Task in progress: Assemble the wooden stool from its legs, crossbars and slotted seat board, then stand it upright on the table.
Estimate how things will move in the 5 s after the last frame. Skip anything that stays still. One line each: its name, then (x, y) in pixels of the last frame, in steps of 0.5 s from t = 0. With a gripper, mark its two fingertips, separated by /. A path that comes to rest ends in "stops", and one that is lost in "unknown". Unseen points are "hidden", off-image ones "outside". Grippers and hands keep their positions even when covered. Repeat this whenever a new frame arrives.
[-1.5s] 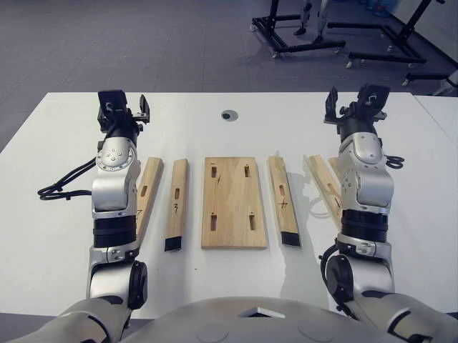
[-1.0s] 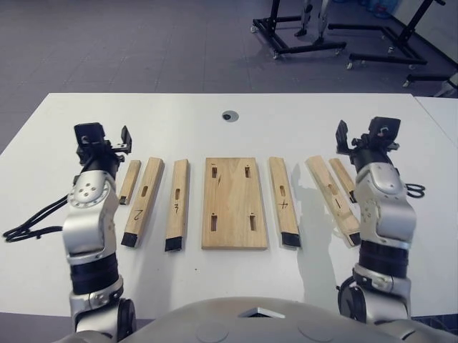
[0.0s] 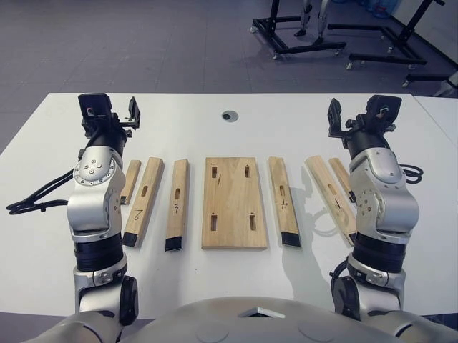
short wooden crossbar: (345, 180) (345, 180) (345, 180) (344, 180) (342, 181) (354, 159) (341, 119) (245, 111) (219, 112) (218, 115) (218, 120)
left gripper: (89, 98)/(133, 97) (89, 114)/(131, 113) (90, 130)/(130, 129) (91, 139)/(130, 137) (93, 137)/(132, 136) (95, 124)/(135, 123) (137, 106)/(158, 97) (214, 86)/(226, 78) (215, 90)/(227, 82) (215, 96)/(223, 91) (215, 102)/(221, 99)
right gripper: (333, 99)/(374, 99) (338, 125)/(372, 124) (342, 151)/(370, 149) (342, 170)/(364, 167) (335, 178)/(349, 175) (346, 158)/(359, 154) (335, 119)/(348, 115) (241, 118)/(253, 109) (216, 120)/(227, 110) (213, 122)/(225, 113) (213, 125)/(223, 114)

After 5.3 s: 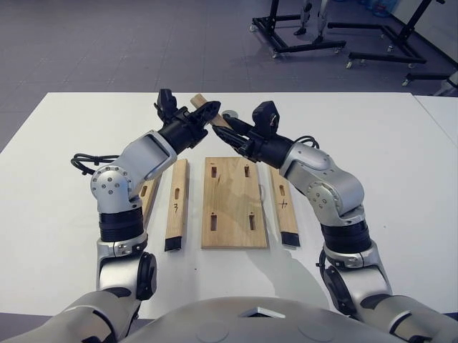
short wooden crossbar: (218, 123) (214, 126) (163, 138) (124, 150) (128, 165) (131, 173) (133, 175) (135, 176) (137, 174) (135, 172) (133, 172)
left gripper: (215, 104)/(220, 102) (207, 104)/(213, 102) (158, 118)/(165, 116) (120, 132)/(128, 131) (125, 147)/(133, 148) (129, 155)/(136, 156) (131, 159)/(138, 159) (134, 160)/(141, 161) (135, 158)/(142, 159) (133, 160)/(143, 160) (132, 170)/(149, 170)
right gripper: (213, 126)/(223, 115) (207, 134)/(223, 117) (229, 127)/(252, 114) (246, 123)/(273, 113) (241, 129)/(268, 117) (240, 129)/(267, 117) (240, 130)/(267, 118) (239, 131)/(265, 119) (237, 133)/(264, 121) stops

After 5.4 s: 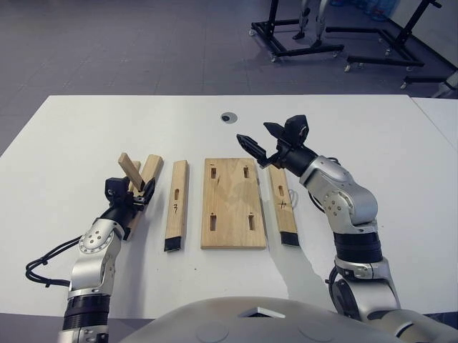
left gripper: (131, 178)/(154, 178) (132, 177)/(156, 178) (120, 139)/(151, 144) (113, 112)/(138, 117) (116, 104)/(133, 106) (119, 91)/(133, 93) (122, 93)/(136, 94) (115, 94)/(129, 95) (100, 92)/(112, 95) (119, 115)/(127, 117) (116, 120)/(138, 126)
right gripper: (237, 135)/(263, 123) (235, 136)/(262, 125) (237, 135)/(265, 125) (241, 132)/(269, 124) (240, 132)/(268, 124) (239, 133)/(267, 125) (239, 135)/(266, 126) (241, 138)/(269, 129) (246, 140)/(274, 134) stops

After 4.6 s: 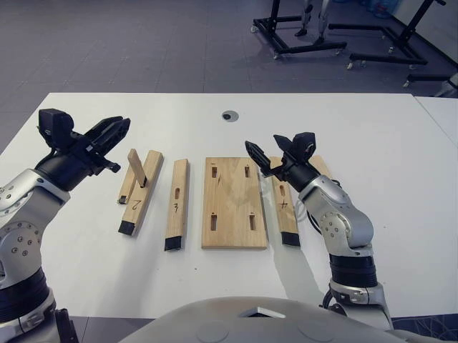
short wooden crossbar: (137, 169) (137, 169) (137, 169) (137, 169) (137, 169) (137, 169) (136, 168) (130, 166) (124, 164) (137, 92) (145, 55)
wooden leg marked 2: (141, 193) (141, 193) (141, 193) (141, 193) (141, 193) (141, 193) (140, 192) (137, 190) (134, 188) (162, 121) (197, 73)
left gripper: (122, 117)/(130, 119) (114, 121)/(140, 128) (118, 148)/(146, 155) (122, 174)/(153, 182) (125, 195)/(160, 202) (128, 195)/(163, 203) (129, 195)/(163, 203) (125, 195)/(149, 202) (121, 195)/(136, 201) (149, 133)/(165, 139) (180, 107)/(191, 111)
right gripper: (245, 141)/(273, 135) (248, 138)/(276, 132) (246, 139)/(274, 133) (245, 141)/(272, 135) (243, 142)/(271, 136) (244, 142)/(272, 135) (244, 142)/(272, 135) (244, 142)/(272, 136) (243, 143)/(271, 137) (247, 130)/(273, 126) (293, 57)/(283, 70)

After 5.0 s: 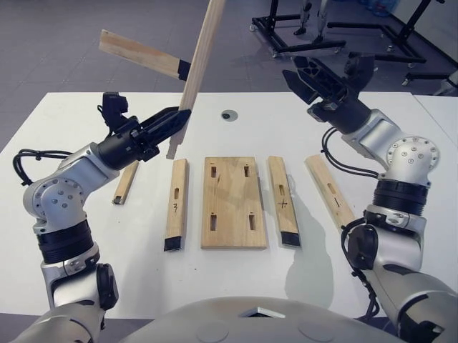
short wooden crossbar: (145, 55) (161, 69) (177, 82) (189, 91) (189, 94) (190, 97) (229, 82) (279, 63) (250, 87) (246, 107) (244, 121)
wooden leg marked 2: (197, 73) (210, 89) (224, 104) (233, 115) (233, 118) (233, 120) (266, 103) (308, 80) (285, 102) (284, 116) (283, 125)
left gripper: (180, 107)/(191, 111) (191, 120)/(201, 125) (203, 132)/(211, 140) (211, 141)/(219, 150) (212, 141)/(219, 151) (213, 141)/(219, 151) (190, 128)/(204, 137) (161, 112)/(185, 118) (165, 122)/(193, 133) (175, 133)/(199, 145) (183, 145)/(204, 160)
right gripper: (293, 57)/(283, 70) (270, 61)/(261, 75) (248, 64)/(240, 79) (230, 66)/(223, 83) (228, 73)/(224, 85) (227, 80)/(224, 87) (259, 69)/(262, 74) (300, 54)/(311, 56) (275, 81)/(281, 76) (274, 102)/(276, 91) (271, 117)/(271, 103)

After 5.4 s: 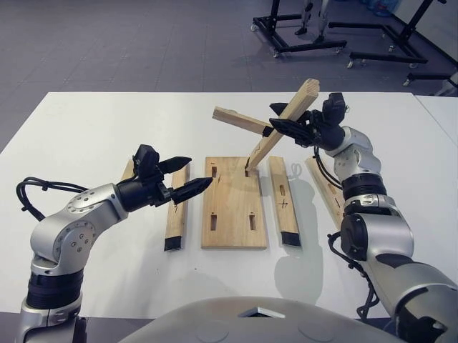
short wooden crossbar: (243, 121) (241, 126) (240, 130) (239, 130) (232, 138) (224, 137) (218, 132) (222, 126) stops
wooden leg marked 2: (282, 126) (280, 130) (278, 133) (278, 132) (271, 136) (261, 138) (253, 134) (254, 131) stops
slotted wooden seat board: (233, 203) (233, 203) (233, 203) (233, 203) (228, 204) (217, 203) (212, 194) (210, 188) (208, 190) (210, 192) (212, 193)
wooden leg marked 3: (177, 205) (177, 205) (177, 205) (177, 205) (177, 205) (174, 205) (167, 204) (161, 203) (156, 201) stops
left gripper: (192, 159)/(213, 179) (193, 161)/(214, 181) (194, 163)/(215, 182) (195, 164)/(216, 183) (198, 166)/(218, 186) (201, 168)/(221, 187) (201, 170)/(222, 188) (202, 169)/(223, 186) (198, 171)/(219, 188) (184, 173)/(203, 195) (170, 176)/(187, 203)
right gripper: (269, 119)/(270, 105) (267, 124)/(267, 109) (265, 128)/(265, 113) (263, 127)/(264, 113) (256, 135)/(256, 119) (246, 134)/(247, 121) (236, 134)/(241, 121) (236, 150)/(244, 136) (239, 164)/(249, 146) (267, 176)/(283, 162) (294, 188)/(317, 179)

